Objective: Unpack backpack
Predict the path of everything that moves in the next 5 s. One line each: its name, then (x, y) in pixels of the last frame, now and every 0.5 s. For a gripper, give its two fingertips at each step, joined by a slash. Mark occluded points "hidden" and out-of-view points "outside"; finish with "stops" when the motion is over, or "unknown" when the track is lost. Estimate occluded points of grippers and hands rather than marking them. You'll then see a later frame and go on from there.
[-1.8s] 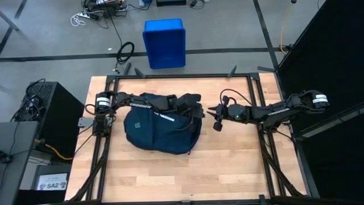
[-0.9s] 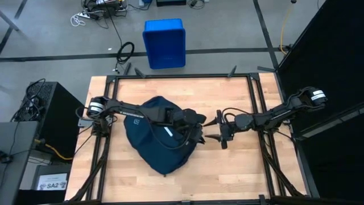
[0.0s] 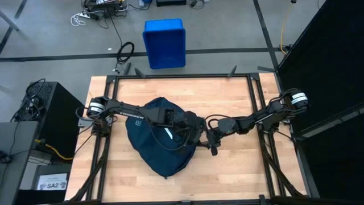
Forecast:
dark teal backpack: (162, 136) (163, 136) (163, 134) (167, 127) (171, 121) (172, 119) stops
robot's left gripper: (200, 145)/(200, 145) (200, 146)/(200, 146) (192, 153)/(192, 153) (184, 160)/(184, 160) (184, 162)/(184, 162) (184, 150)/(184, 152) (181, 134)/(179, 140) (160, 102)/(162, 108) (148, 112)/(148, 112) (149, 105)/(149, 105) (141, 97)/(141, 97)
robot's right gripper: (193, 145)/(190, 137) (192, 142)/(192, 142) (191, 134)/(191, 134) (196, 121)/(196, 121) (206, 106)/(206, 106) (204, 113)/(204, 110) (207, 119)/(207, 110) (211, 110)/(211, 106) (230, 103)/(230, 103) (228, 109)/(228, 109) (231, 110)/(231, 110)

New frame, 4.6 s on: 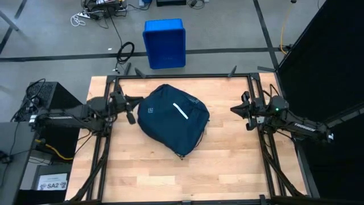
robot's left gripper: (144, 99)/(144, 99) (143, 100)/(143, 100) (147, 109)/(147, 109) (148, 113)/(148, 113) (148, 116)/(148, 116) stops

